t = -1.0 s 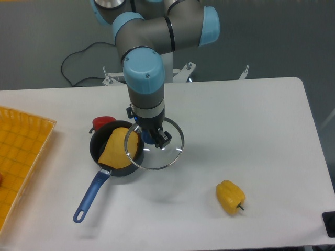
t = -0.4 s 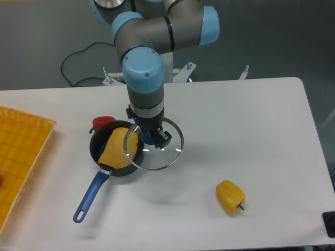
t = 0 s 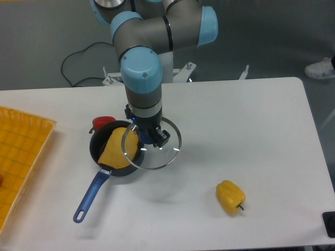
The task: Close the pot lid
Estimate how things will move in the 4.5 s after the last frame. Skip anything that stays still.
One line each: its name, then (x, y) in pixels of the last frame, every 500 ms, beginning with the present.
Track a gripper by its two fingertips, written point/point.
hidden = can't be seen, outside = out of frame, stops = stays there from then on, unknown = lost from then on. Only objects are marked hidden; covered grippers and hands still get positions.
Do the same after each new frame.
glass lid with blue knob: (151, 143) (137, 142) (122, 143) (120, 143) (118, 143) (117, 143) stops
gripper: (155, 143)/(146, 134) (139, 139)/(130, 131) (122, 144)/(113, 135) (117, 143)/(108, 134) (118, 143)/(109, 135) (118, 144)/(108, 135) (118, 144)/(108, 135) (122, 149)/(104, 133) (123, 150)/(104, 133) (137, 151)/(119, 130)

